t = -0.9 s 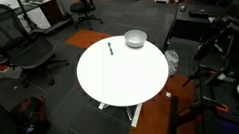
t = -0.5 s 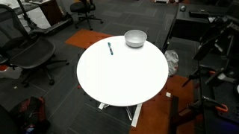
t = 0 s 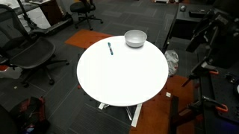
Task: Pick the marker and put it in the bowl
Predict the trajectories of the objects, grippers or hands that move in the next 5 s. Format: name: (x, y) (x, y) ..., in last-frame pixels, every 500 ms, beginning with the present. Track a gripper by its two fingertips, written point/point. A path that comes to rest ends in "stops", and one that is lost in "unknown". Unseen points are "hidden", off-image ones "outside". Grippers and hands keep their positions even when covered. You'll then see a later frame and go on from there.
gripper: (188, 51)/(196, 71) (168, 32)/(162, 46) (148, 28)/(137, 38) (138, 28)/(126, 36) (129, 31)/(116, 37) (123, 31)/(110, 36) (119, 36)/(107, 40) (118, 39)/(106, 42) (119, 41)/(107, 44) (118, 42)/(107, 45) (118, 43)/(107, 46)

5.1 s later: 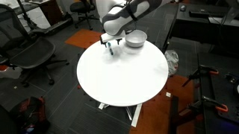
teal marker: (111, 49) (111, 49) (111, 49) (111, 48) (107, 42) (116, 35) (126, 27) (134, 28) (141, 28) (140, 29) (135, 39)
gripper: (118, 44)/(107, 47) (117, 46)/(106, 49) (114, 48)/(109, 49) (112, 48)/(110, 49) (108, 42)/(106, 43) (112, 33)/(109, 34) (126, 27)/(123, 28) (136, 28)/(134, 29) (142, 28)/(139, 28) (141, 28)/(139, 29) (142, 26)/(136, 29)

